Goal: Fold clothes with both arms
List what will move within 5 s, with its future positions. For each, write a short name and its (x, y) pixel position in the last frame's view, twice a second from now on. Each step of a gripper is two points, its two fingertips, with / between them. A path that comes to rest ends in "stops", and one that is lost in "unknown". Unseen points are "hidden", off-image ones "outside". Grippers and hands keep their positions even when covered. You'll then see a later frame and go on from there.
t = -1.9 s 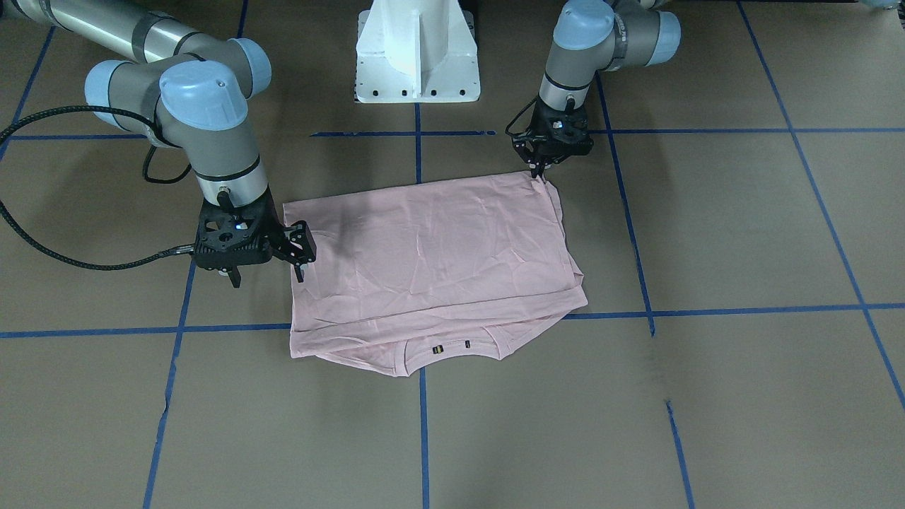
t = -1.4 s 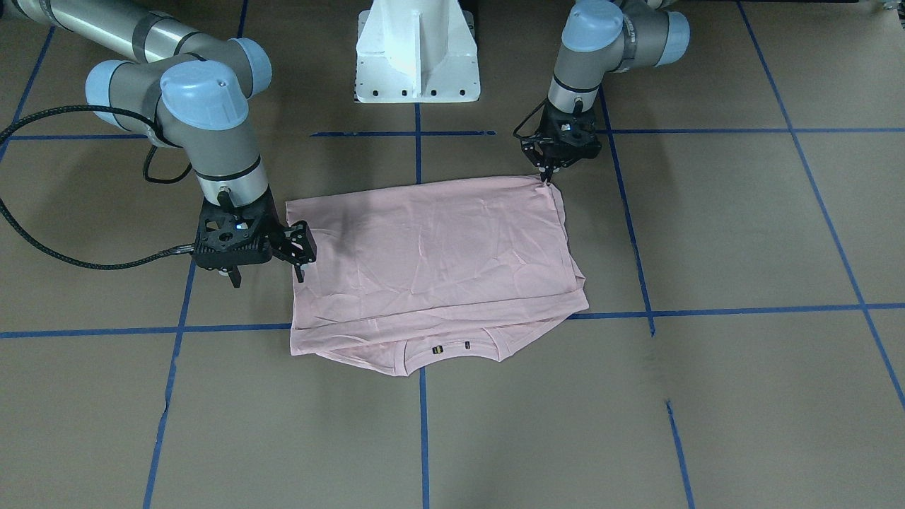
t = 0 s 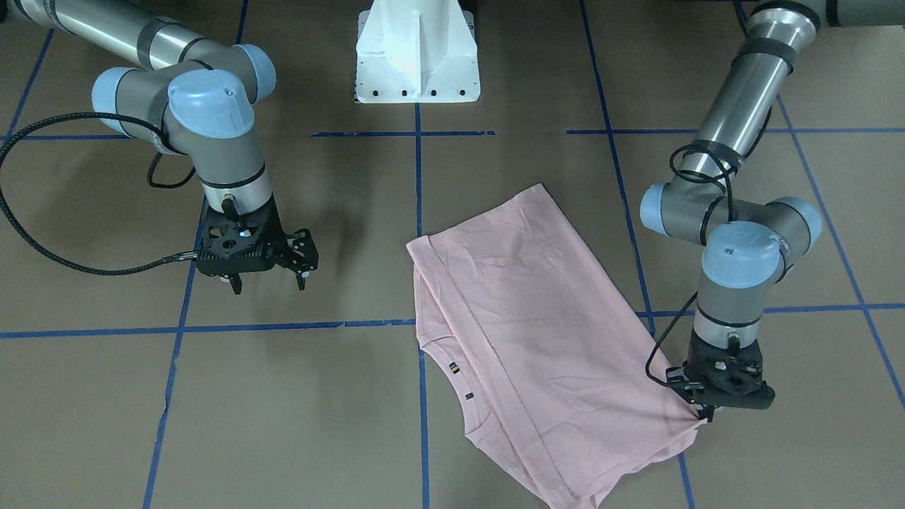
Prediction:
pink T-shirt: (544, 351) (548, 352) (552, 353) (554, 353) (554, 353) (554, 353) (553, 352) (488, 326) (446, 296) (435, 287) (435, 286)
robot's left gripper: (704, 416)/(703, 416) (744, 419)/(712, 412) (764, 415)/(702, 401) (767, 414)/(704, 400) (769, 411)/(707, 397) (770, 409)/(708, 396) (771, 408)/(708, 395) (769, 408)/(707, 395) (767, 408)/(705, 395) (768, 405)/(705, 392) (734, 368)/(676, 356)
robot's right gripper: (301, 286)/(243, 290) (339, 295)/(282, 296) (432, 324)/(389, 320) (449, 319)/(418, 318) (438, 318)/(420, 318) (435, 317)/(422, 317) (426, 314)/(425, 314) (370, 276)/(369, 276) (346, 214)/(345, 214) (349, 200)/(343, 200) (344, 171)/(306, 178)

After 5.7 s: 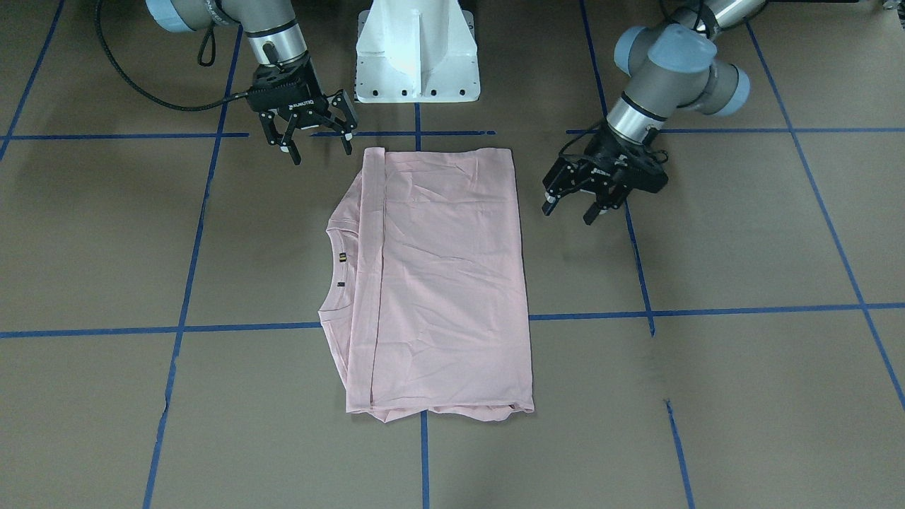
robot's left gripper: (588, 227)/(547, 217) (537, 180)/(514, 179) (523, 169)/(501, 170) (514, 164)/(495, 165) (511, 158)/(491, 159) (511, 157)/(491, 158) (511, 157)/(492, 158) (500, 157)/(499, 157) stops
robot's right gripper: (348, 154)/(301, 163) (348, 155)/(301, 164) (348, 156)/(301, 165) (348, 156)/(301, 165) (347, 156)/(300, 165) (348, 156)/(301, 165) (348, 156)/(301, 165) (351, 155)/(305, 162) (381, 155)/(343, 153) (387, 159)/(352, 154) (385, 166)/(355, 161)

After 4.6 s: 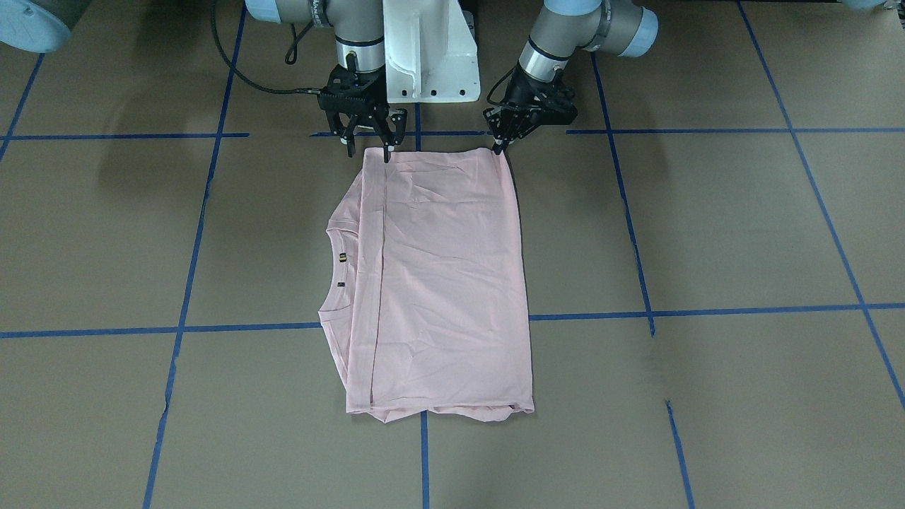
robot's right gripper: (387, 159)/(353, 154) (386, 166)/(357, 161) (392, 170)/(367, 165) (392, 170)/(367, 165) (390, 172)/(366, 167) (382, 171)/(373, 170) (378, 168)/(376, 168) (390, 169)/(359, 164) (394, 169)/(352, 162) (390, 170)/(360, 165) (378, 170)/(376, 169)

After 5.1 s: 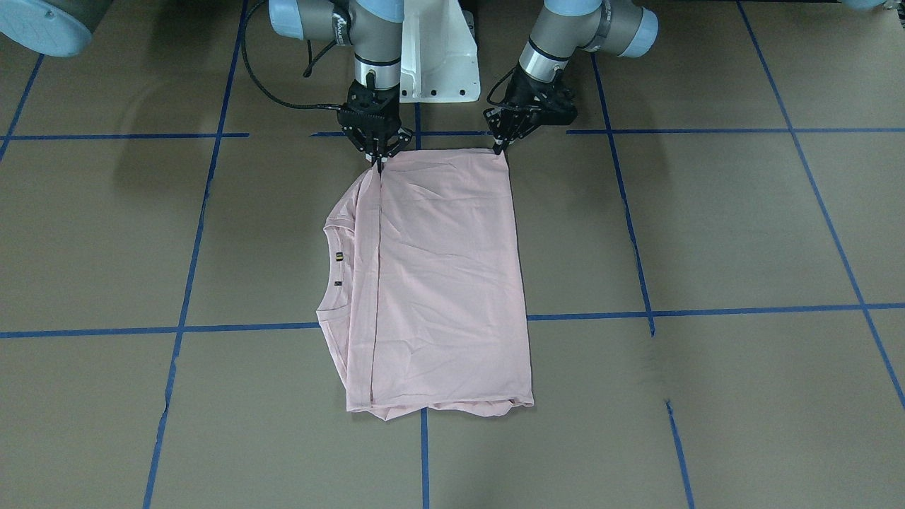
pink T-shirt: (433, 283) (429, 252) (424, 220) (420, 189) (421, 205) (422, 222) (423, 239) (423, 243) stops
robot's left gripper: (497, 154)/(496, 154) (493, 142)/(492, 142) (494, 68)/(493, 67) (492, 53)/(491, 53) (502, 115)/(501, 115) (512, 189)/(511, 189) (515, 238)/(514, 238) (515, 242)/(514, 242) (542, 264)/(532, 265) (583, 273)/(537, 271) (618, 238)/(561, 230)
robot's right gripper: (379, 170)/(376, 169) (378, 161)/(376, 160) (355, 101)/(352, 100) (347, 91)/(344, 90) (356, 153)/(353, 152) (365, 211)/(362, 210) (382, 247)/(379, 247) (380, 256)/(377, 256) (375, 291)/(351, 288) (381, 308)/(326, 305) (316, 284)/(255, 288)

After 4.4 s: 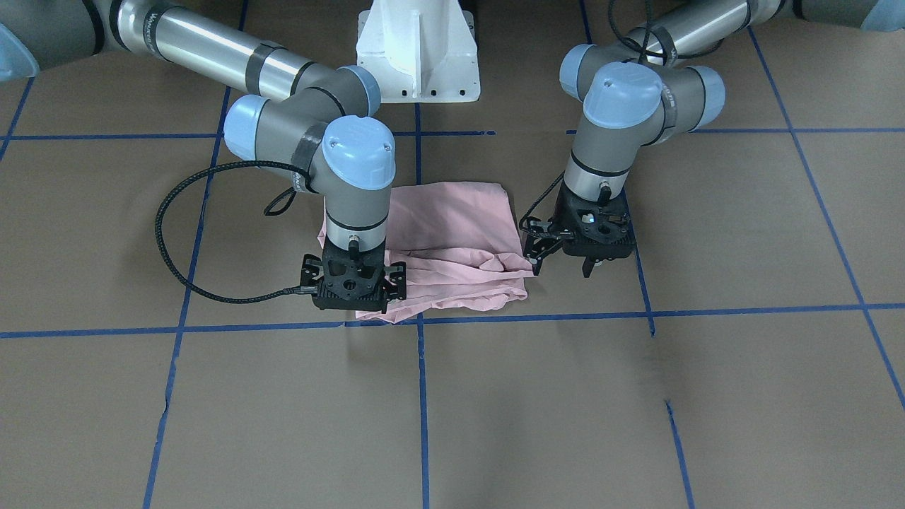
robot's left gripper: (580, 275)/(539, 273) (607, 246)/(550, 239) (736, 209)/(670, 194) outside/(836, 167) outside outside outside outside stops
robot's right gripper: (381, 308)/(327, 305) (337, 291)/(277, 293) (163, 240)/(89, 252) outside outside outside stops

